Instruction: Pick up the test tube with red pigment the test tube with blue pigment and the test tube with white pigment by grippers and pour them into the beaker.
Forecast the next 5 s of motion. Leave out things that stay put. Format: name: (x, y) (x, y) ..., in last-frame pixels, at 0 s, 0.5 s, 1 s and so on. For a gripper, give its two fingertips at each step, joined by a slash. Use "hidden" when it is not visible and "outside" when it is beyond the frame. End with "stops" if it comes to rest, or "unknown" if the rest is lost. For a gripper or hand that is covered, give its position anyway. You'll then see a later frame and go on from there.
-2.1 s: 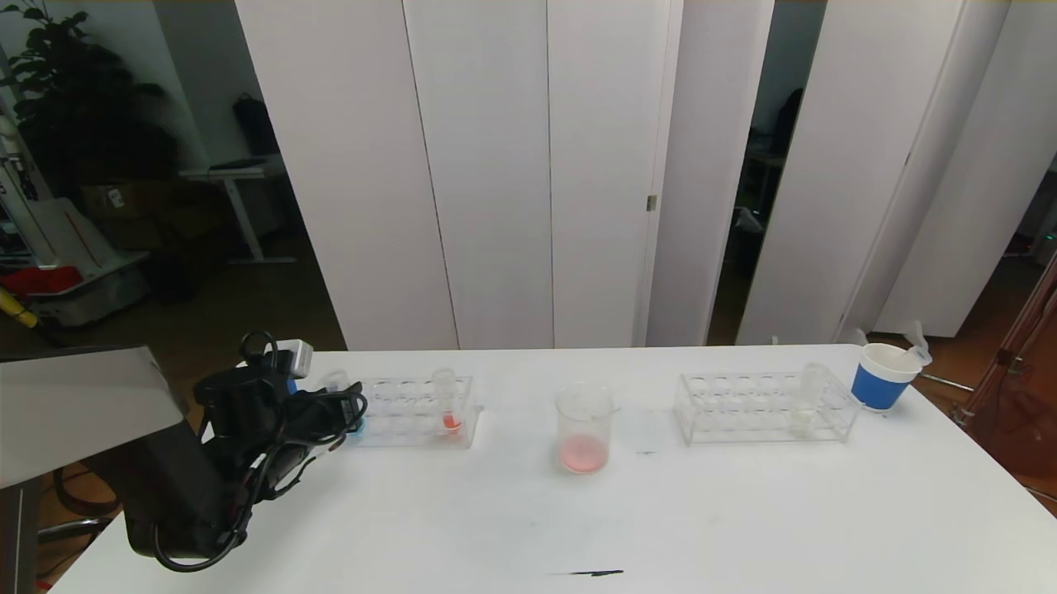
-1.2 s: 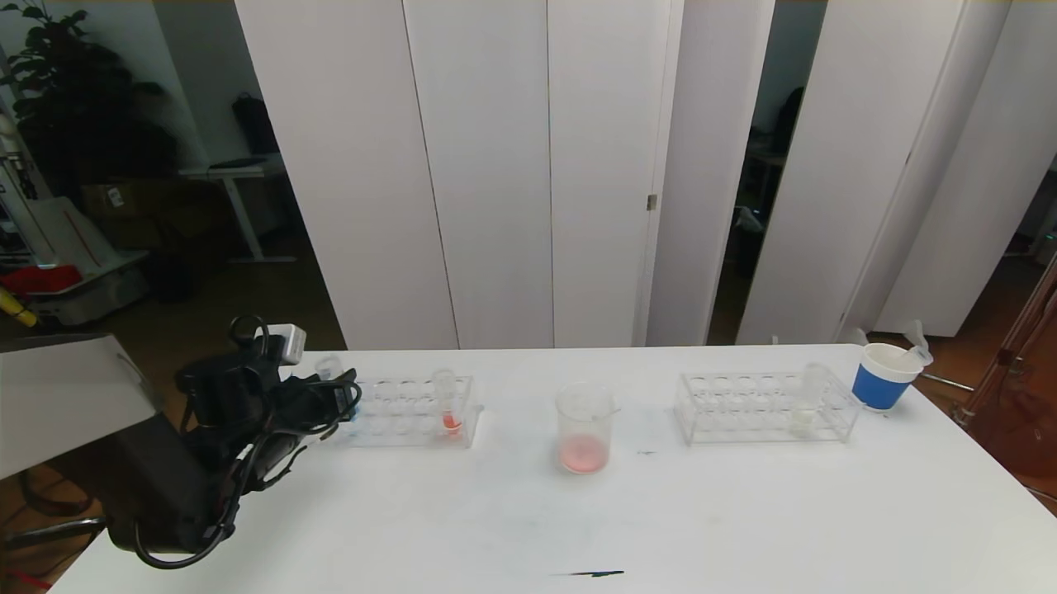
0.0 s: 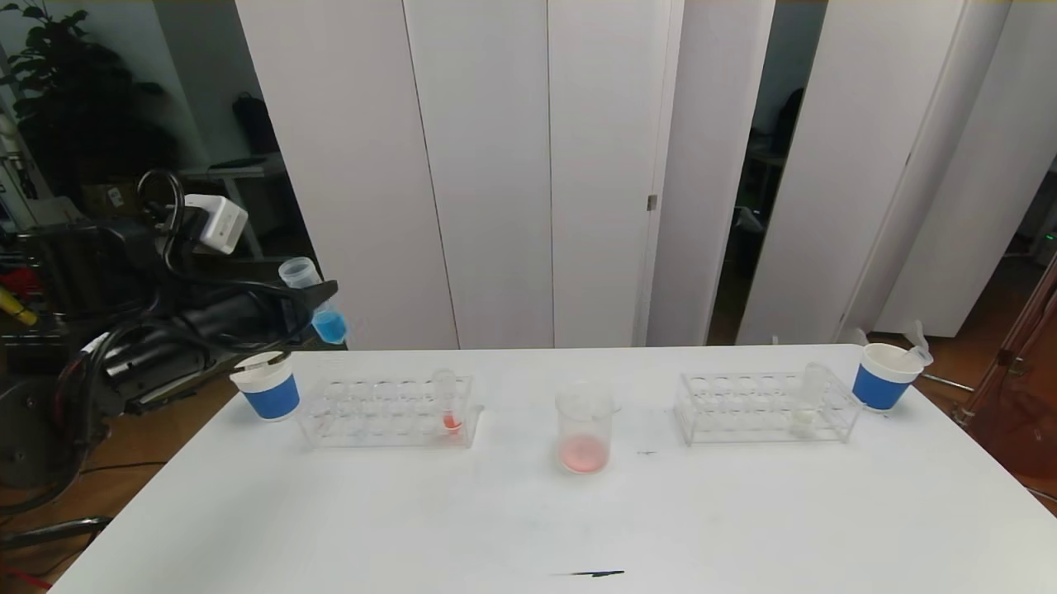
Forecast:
test tube with blue pigment: (314, 302) (390, 283) (465, 278) (508, 291) (545, 306) (561, 305) (574, 302) (584, 300) (578, 301) stops
black robot gripper: (299, 289)/(339, 284) (376, 261)/(416, 270) (454, 252)/(492, 270) (500, 269)/(531, 295) (541, 291)/(565, 323) (564, 288)/(577, 322) (585, 281)/(585, 317) (601, 279)/(591, 316) (595, 283)/(583, 321) (591, 287)/(578, 324) (588, 290)/(574, 326)

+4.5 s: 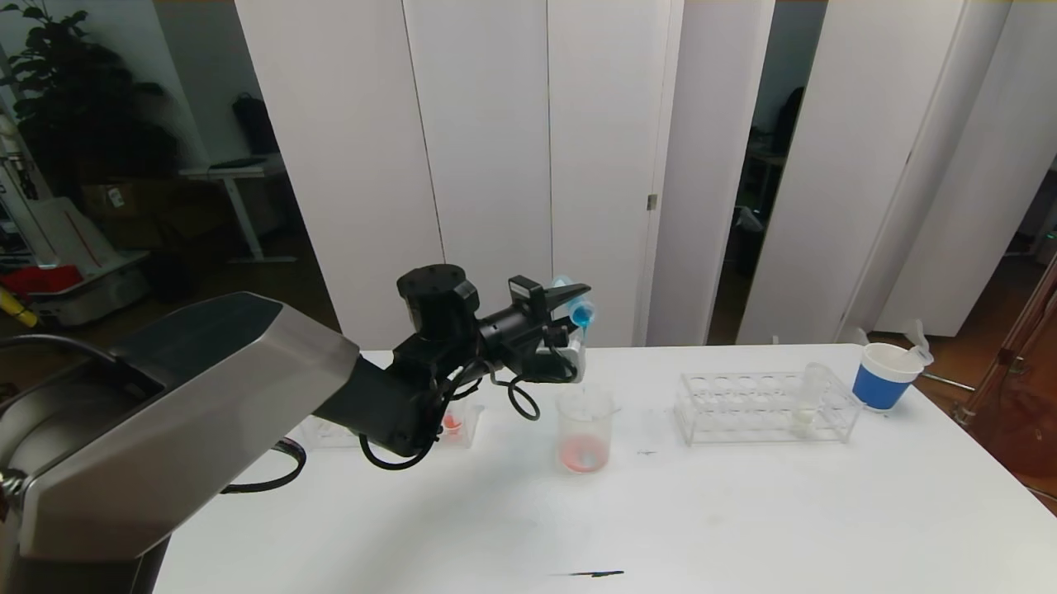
test tube with blue pigment: (573, 302) (571, 303) (570, 300) (571, 296) (571, 292) (571, 292) (566, 286) (544, 270) (497, 257) (423, 270) (351, 289)
black robot gripper: (591, 287)/(578, 323) (588, 290)/(575, 326) (586, 287)/(573, 323) (587, 284)/(573, 320) (588, 280)/(573, 317) (588, 280)/(573, 316) (583, 274)/(569, 311) (555, 252)/(549, 289) (488, 227)/(509, 261) (410, 255)/(445, 269) (337, 274)/(376, 278)

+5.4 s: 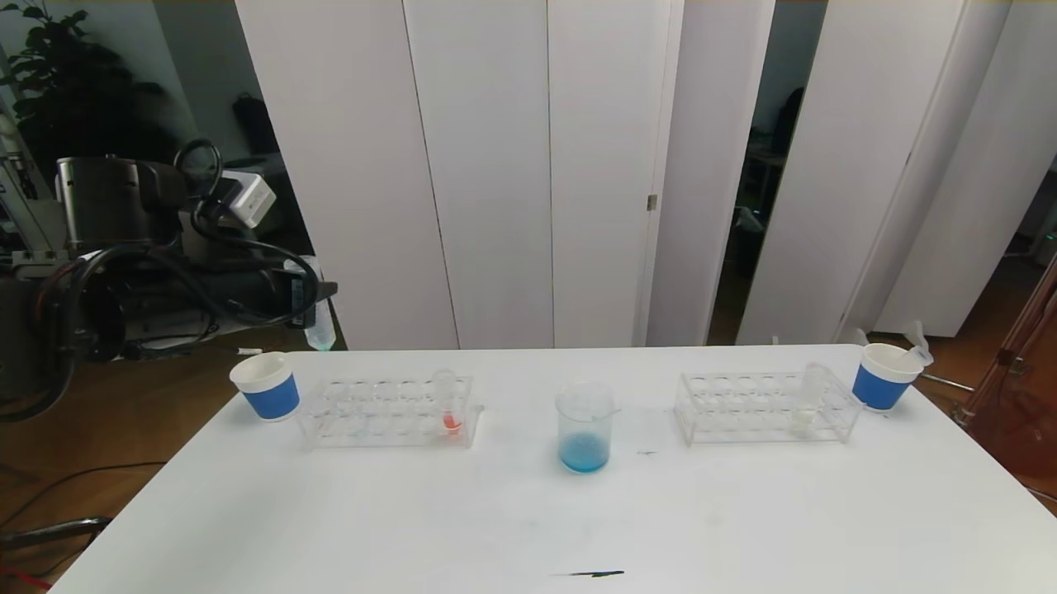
test tube with blue pigment: (314, 305) (278, 304) (243, 303) (228, 313) (254, 347) (264, 363) (268, 373) (273, 381) stops
black robot gripper: (299, 285)/(339, 287) (262, 289)/(301, 288) (225, 293)/(263, 290) (210, 306)/(247, 301) (238, 339)/(275, 334) (241, 348)/(286, 344) (234, 348)/(290, 344) (226, 347)/(293, 343) (203, 324)/(282, 320) (135, 356)/(247, 349) (0, 507)/(142, 483)

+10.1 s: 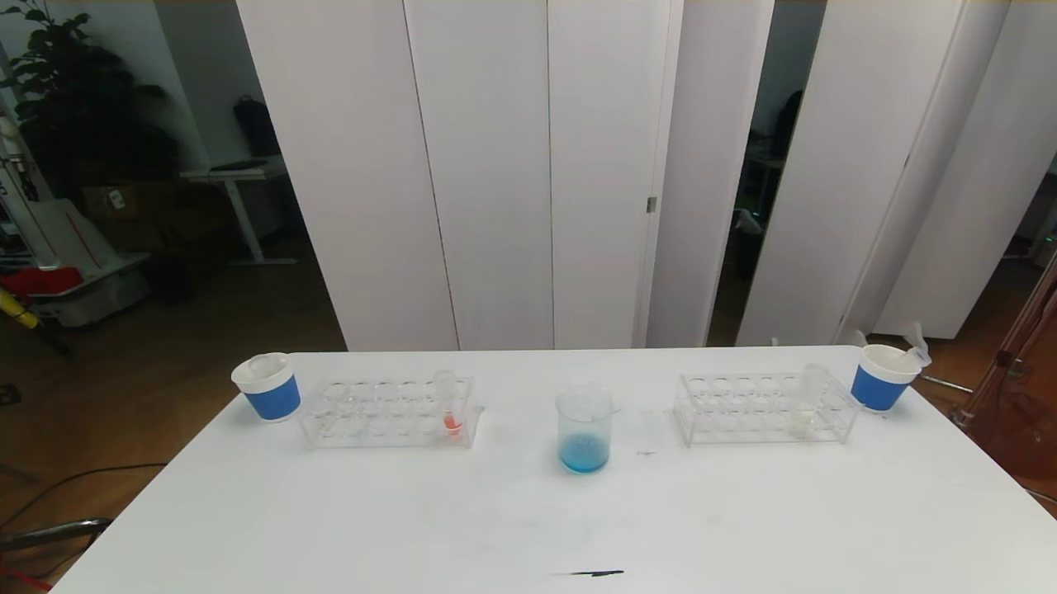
black robot gripper: outside outside outside outside outside (36, 271)/(170, 259) (182, 312)/(292, 304) (283, 381)/(375, 381) (319, 405)/(406, 402) (357, 405)/(438, 403) (386, 393)/(461, 389)

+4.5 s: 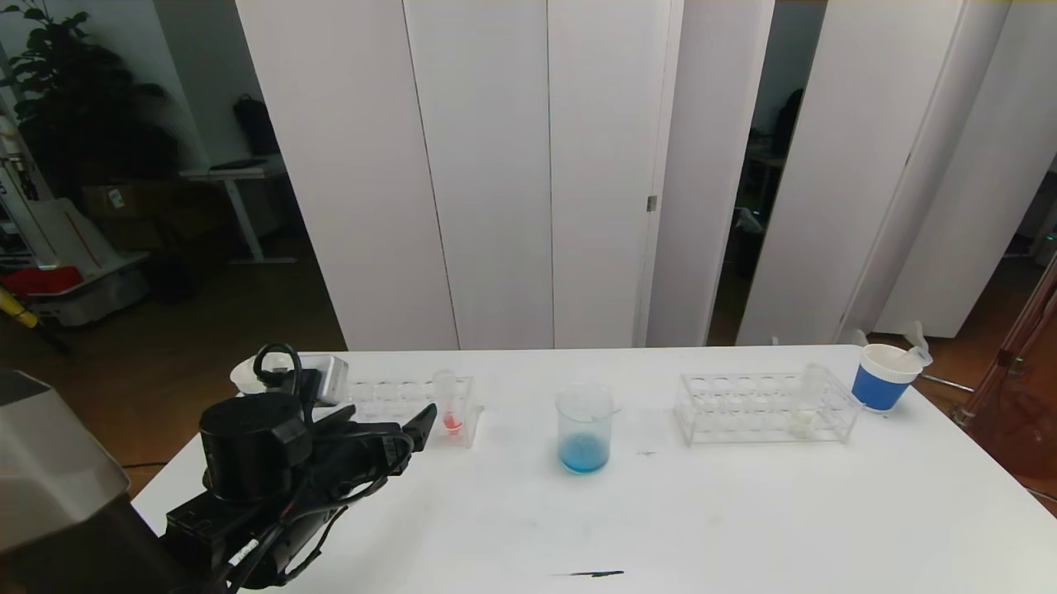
test tube with red pigment: (448, 403) (448, 403) (448, 403) (448, 403) (448, 403) (448, 403) (444, 403) (444, 403) (444, 401) (438, 387) (432, 373)
black robot gripper: (355, 406)/(436, 404) (384, 394)/(459, 390) (400, 389)/(470, 386) (413, 385)/(479, 382) (417, 381)/(476, 378) (419, 380)/(471, 375) (426, 381)/(461, 378) (426, 381)/(461, 378) (426, 380)/(461, 376) (418, 364)/(454, 360) (411, 349)/(447, 345)

